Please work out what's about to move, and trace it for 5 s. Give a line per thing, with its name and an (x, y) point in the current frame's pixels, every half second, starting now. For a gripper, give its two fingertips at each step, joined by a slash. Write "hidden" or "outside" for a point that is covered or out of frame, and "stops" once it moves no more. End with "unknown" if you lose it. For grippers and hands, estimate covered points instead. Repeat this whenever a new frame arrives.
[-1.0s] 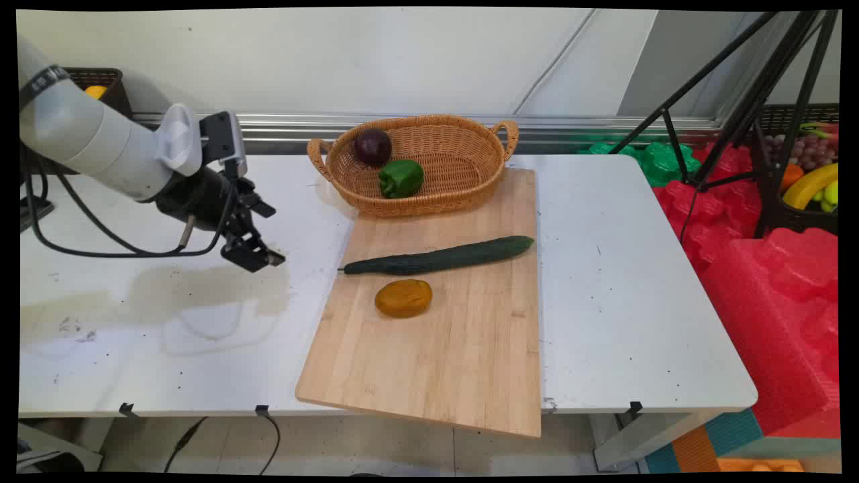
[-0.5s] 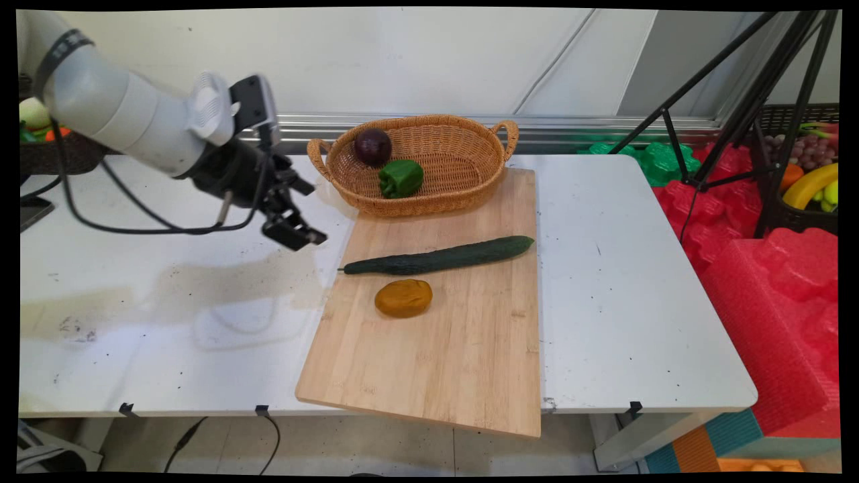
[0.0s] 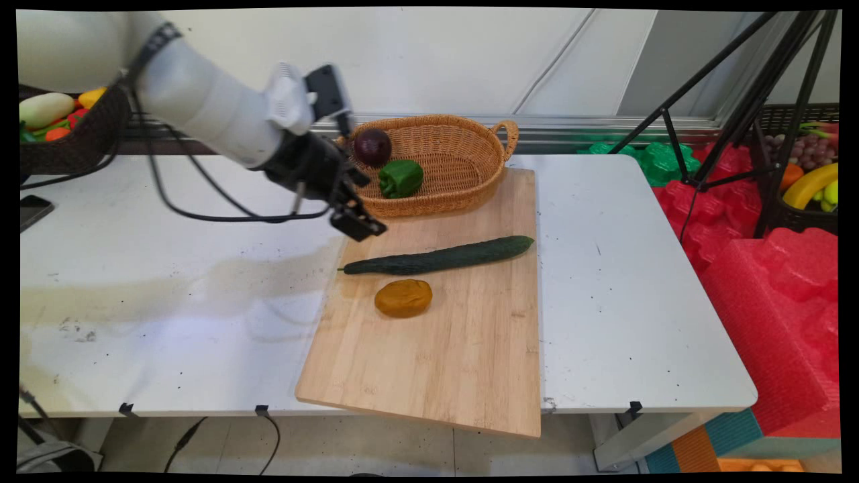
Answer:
long dark green cucumber: (440, 258) (440, 258) (440, 258) (440, 258) (442, 258) (442, 243) (431, 184) (397, 131) (386, 130) (400, 150) (411, 173)
black robot gripper: (384, 229)/(368, 181) (429, 248)/(414, 203) (446, 267)/(436, 224) (454, 275)/(445, 234) (454, 271)/(448, 244) (452, 251)/(448, 234) (443, 190)/(435, 174) (411, 134)/(402, 119) (400, 130)/(391, 115) (417, 150)/(408, 135) (442, 161)/(423, 133)

